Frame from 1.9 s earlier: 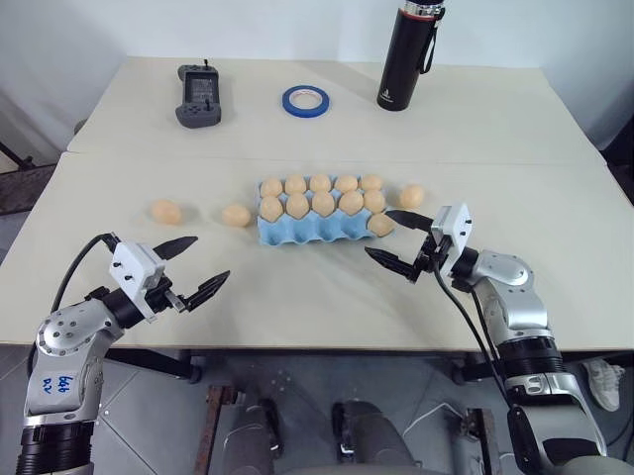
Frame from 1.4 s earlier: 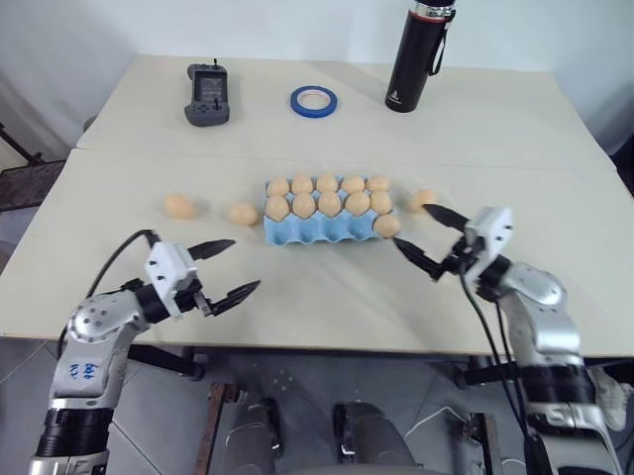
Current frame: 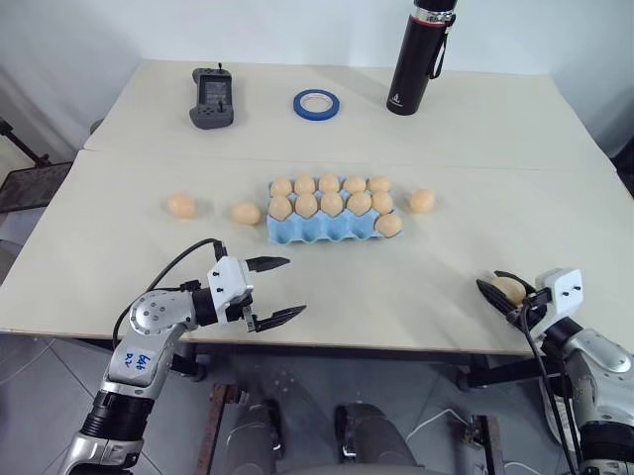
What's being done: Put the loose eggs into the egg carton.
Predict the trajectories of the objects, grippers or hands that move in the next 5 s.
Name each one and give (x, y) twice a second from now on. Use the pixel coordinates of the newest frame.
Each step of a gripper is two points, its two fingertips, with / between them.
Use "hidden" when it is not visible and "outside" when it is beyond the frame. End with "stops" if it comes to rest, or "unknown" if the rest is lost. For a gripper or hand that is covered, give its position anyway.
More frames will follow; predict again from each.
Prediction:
brown egg: (508, 291) (419, 232) (365, 220) (361, 225) (358, 224) (351, 224) (355, 224) (348, 223) (354, 224) (354, 224) (360, 224)
brown egg: (422, 201) (413, 199) (420, 199) (423, 201) (418, 199) (409, 197) (413, 198) (393, 181) (323, 215) (326, 225) (332, 226)
brown egg: (246, 214) (236, 215) (240, 214) (242, 214) (239, 215) (233, 217) (236, 216) (229, 218) (235, 216) (235, 216) (241, 214)
brown egg: (180, 206) (169, 209) (174, 207) (176, 206) (173, 208) (165, 211) (168, 210) (160, 212) (167, 210) (167, 210) (175, 207)
left gripper: (290, 260)/(307, 306) (260, 256)/(282, 296) (240, 255)/(268, 293) (234, 256)/(263, 292) (243, 257)/(270, 294) (266, 253)/(290, 293) (256, 259)/(283, 296) (232, 252)/(265, 288) (201, 257)/(236, 289) (192, 262)/(228, 292) (166, 255)/(209, 277)
right gripper: (494, 272)/(475, 280) (402, 215)/(387, 229) (354, 201)/(337, 220) (381, 209)/(357, 239) (483, 233)/(445, 252) (458, 199)/(420, 219) (420, 192)/(391, 201) (401, 172)/(376, 185) (332, 204)/(311, 223) (374, 229)/(357, 263) (403, 238)/(385, 277)

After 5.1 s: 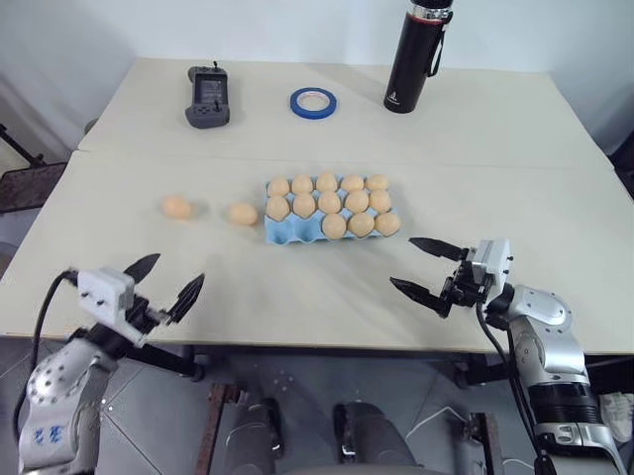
brown egg: (243, 214) (240, 214) (236, 214) (265, 207) (302, 222) (308, 227) stops
brown egg: (177, 207) (175, 207) (180, 206) (187, 205) (182, 204) (178, 205) (184, 203) (183, 202) (179, 200) (207, 190) (283, 217)
left gripper: (160, 253)/(205, 273) (221, 187)/(257, 202) (235, 199)/(257, 208) (272, 191)/(290, 205) (308, 195)/(331, 224) (246, 188)/(277, 216) (149, 240)/(191, 259) (138, 208)/(184, 217) (153, 197)/(192, 203) (198, 182)/(229, 188) (280, 201)/(301, 225)
right gripper: (408, 239)/(389, 278) (412, 232)/(389, 270) (415, 232)/(391, 269) (417, 236)/(392, 273) (429, 231)/(401, 266) (426, 234)/(399, 269) (404, 232)/(383, 270) (387, 232)/(368, 272) (384, 226)/(363, 266) (383, 224)/(361, 263) (387, 230)/(365, 267)

